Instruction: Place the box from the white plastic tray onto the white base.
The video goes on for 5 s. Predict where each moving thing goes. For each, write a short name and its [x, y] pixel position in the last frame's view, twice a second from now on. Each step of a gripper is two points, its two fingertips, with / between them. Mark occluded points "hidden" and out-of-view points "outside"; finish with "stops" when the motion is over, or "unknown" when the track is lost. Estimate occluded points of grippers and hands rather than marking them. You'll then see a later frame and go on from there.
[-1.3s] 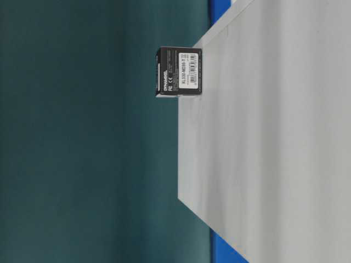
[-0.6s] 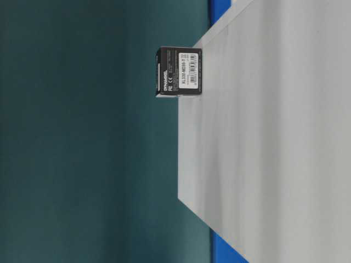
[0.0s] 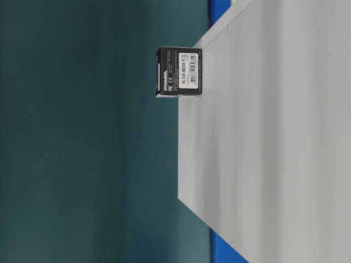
black Dynamixel box: hidden hidden hidden hidden hidden hidden hidden hidden [102, 2] [134, 35] [166, 54]
black robot gripper: outside outside outside outside outside outside outside outside outside [136, 24]/[132, 35] [169, 47]/[163, 56]

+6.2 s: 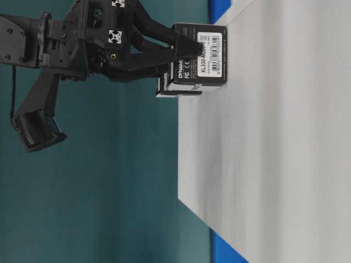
black robot gripper: [202, 49]/[193, 58] [192, 50]/[183, 60] [181, 52]/[174, 62] [169, 54]/[163, 64] [68, 76]/[64, 81] [24, 50]/[20, 54] outside outside outside outside outside

